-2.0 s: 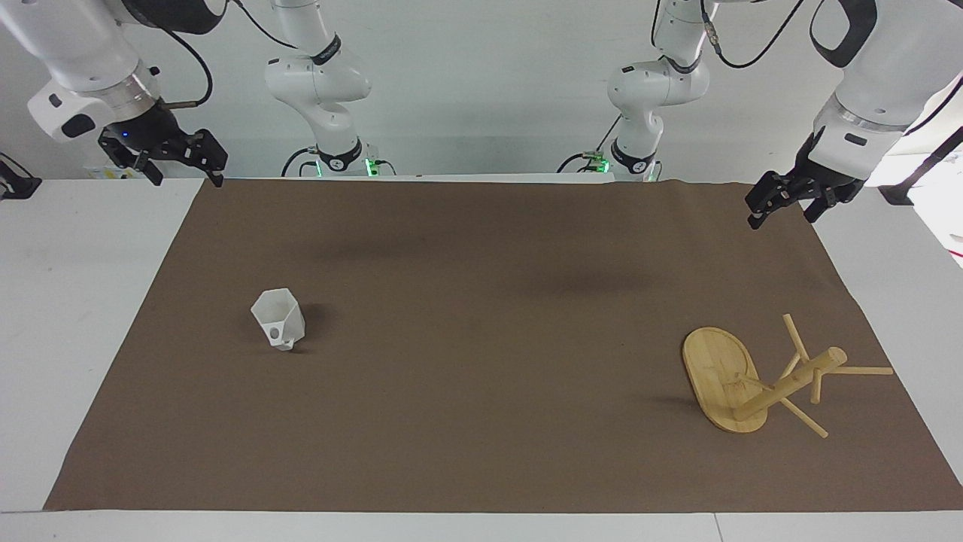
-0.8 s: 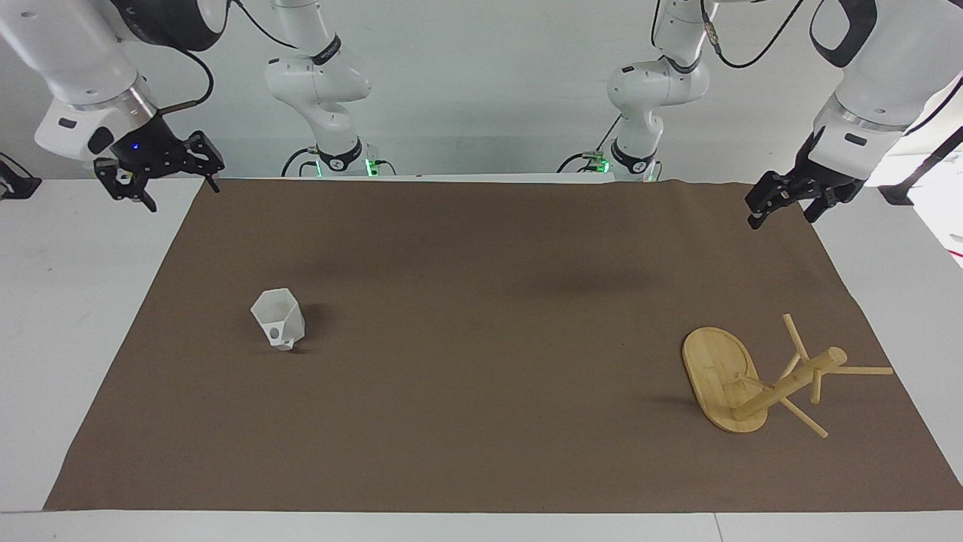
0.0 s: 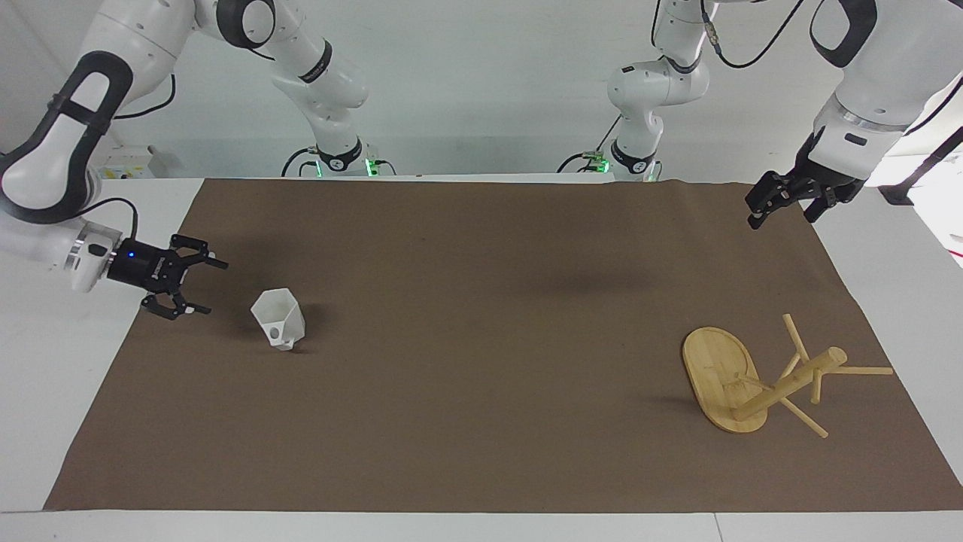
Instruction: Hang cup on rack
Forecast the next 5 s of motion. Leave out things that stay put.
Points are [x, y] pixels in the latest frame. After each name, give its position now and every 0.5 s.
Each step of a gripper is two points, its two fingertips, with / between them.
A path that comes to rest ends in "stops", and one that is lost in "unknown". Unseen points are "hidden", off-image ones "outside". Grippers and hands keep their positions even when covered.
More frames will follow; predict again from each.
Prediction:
white faceted cup: [278, 318] [278, 318] [278, 318] [279, 317] [283, 311] [317, 307] [393, 307] [496, 305] [526, 301] [537, 300] [539, 299]
robot's left gripper: [757, 224]/[809, 217] [757, 224]/[809, 217] [757, 224]/[809, 217] [757, 224]/[809, 217] [757, 224]/[809, 217] [757, 224]/[809, 217] [755, 223]/[807, 217] [642, 225]/[685, 208] [569, 233]/[605, 212] [553, 260]/[586, 241] [550, 275]/[581, 257]
robot's right gripper: [213, 313]/[228, 271] [242, 345]/[249, 305] [252, 346]/[257, 307] [278, 338]/[279, 301] [298, 330]/[297, 296] [331, 325]/[327, 298] [405, 329]/[400, 297] [518, 330]/[514, 297] [544, 328]/[542, 295] stops

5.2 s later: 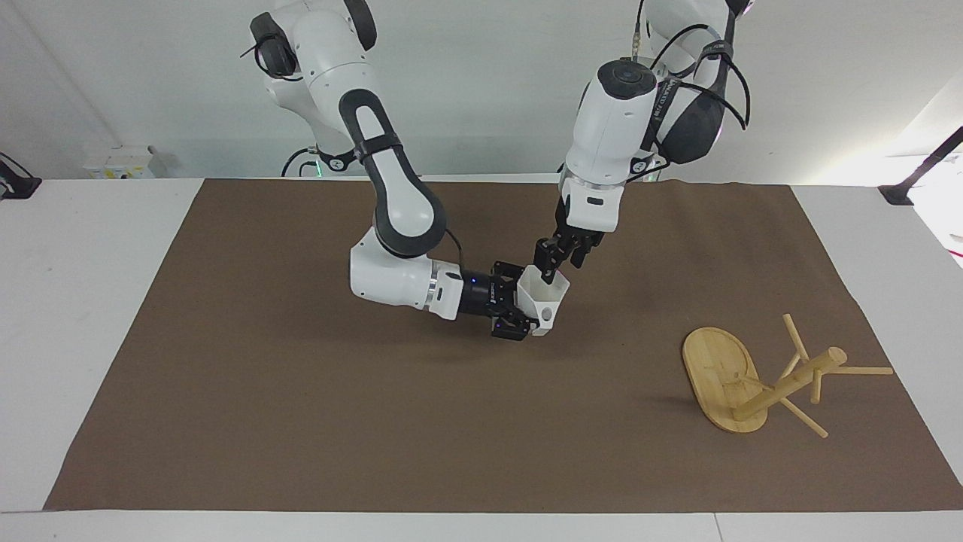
white faceted cup: [540, 298] [540, 298] [540, 299] [550, 305] [585, 317] [611, 320] [631, 327] [668, 351] [695, 369] [711, 373] [729, 380]
robot's left gripper: [549, 281]/[577, 265] [554, 285]/[563, 279] [558, 284]/[559, 284] [559, 286]/[560, 285] [608, 300]/[609, 300] [617, 301]/[618, 301] [635, 310]/[635, 310] [679, 335]/[680, 335] [702, 349]/[702, 349] [712, 351]/[712, 351] [729, 356]/[729, 356]
robot's right gripper: [549, 324]/[546, 292] [548, 324]/[546, 292] [548, 325]/[546, 293] [511, 340]/[510, 297] [367, 355]/[370, 312] [251, 338]/[266, 293] [173, 267]/[211, 226] [163, 218]/[218, 192] [174, 195]/[230, 188] [169, 188]/[225, 184] [172, 176]/[228, 176]

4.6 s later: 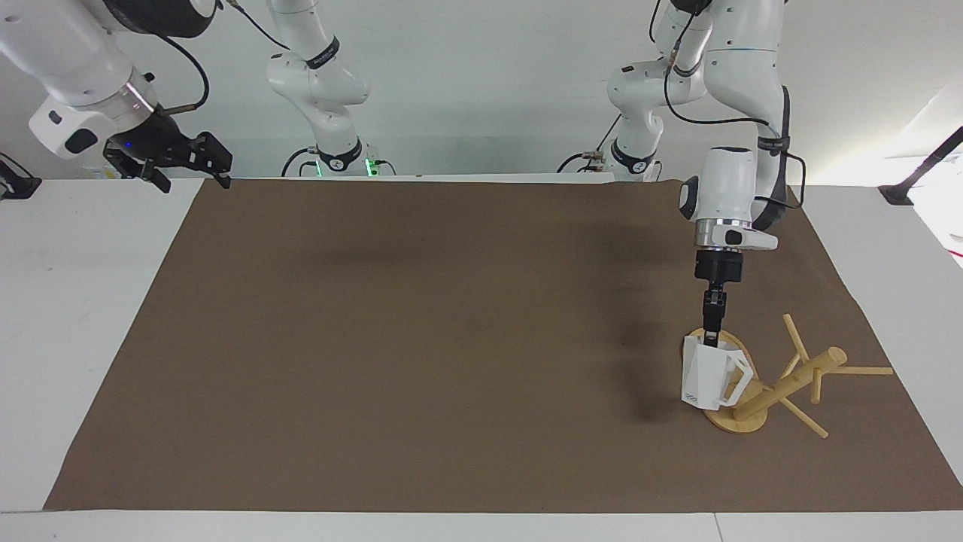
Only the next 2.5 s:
white faceted cup: [713, 373] [732, 382] [738, 390] stops
robot's left gripper: [712, 352]/[712, 351] [734, 358]/[734, 356] [751, 357]/[749, 336] [754, 281]/[762, 250] [760, 216]/[797, 197] [758, 204]/[808, 199]

